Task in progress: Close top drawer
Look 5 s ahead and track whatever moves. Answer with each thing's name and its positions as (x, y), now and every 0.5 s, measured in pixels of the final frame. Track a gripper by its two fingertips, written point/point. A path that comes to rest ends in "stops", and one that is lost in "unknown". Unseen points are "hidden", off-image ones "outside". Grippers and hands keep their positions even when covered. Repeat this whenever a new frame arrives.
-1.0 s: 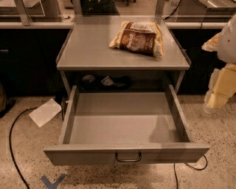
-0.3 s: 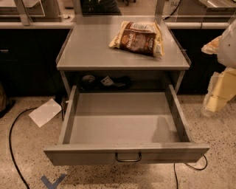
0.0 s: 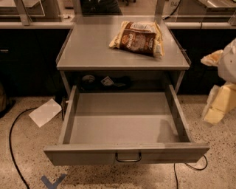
grey drawer with metal handle: (125, 127) (125, 127) (125, 127) (125, 127) (125, 127) (125, 127) (125, 127) (125, 127) (125, 127) (125, 122) (125, 116)
white gripper with yellow fingers: (201, 61)/(206, 124) (193, 82)/(197, 143) (188, 94)/(192, 154) (184, 102)/(189, 161) (182, 114)/(187, 174) (176, 133)/(186, 188) (173, 147)/(185, 188) (172, 148)/(185, 188) (169, 153)/(182, 188) (169, 147)/(179, 188) (169, 141)/(177, 188)

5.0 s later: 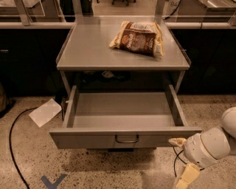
grey drawer with metal handle: (125, 116) (125, 116) (124, 115) (124, 107) (123, 99) (123, 98) (123, 94) (123, 94) (122, 94) (122, 90) (122, 88)
white gripper with yellow fingers: (169, 141)/(177, 188) (165, 140)/(175, 186) (156, 136)/(169, 177) (150, 126)/(161, 166) (143, 116)/(153, 154) (143, 113)/(152, 150) (142, 103)/(151, 140) (142, 103)/(151, 139) (140, 102)/(149, 135) (139, 96)/(148, 128) (138, 92)/(146, 125)

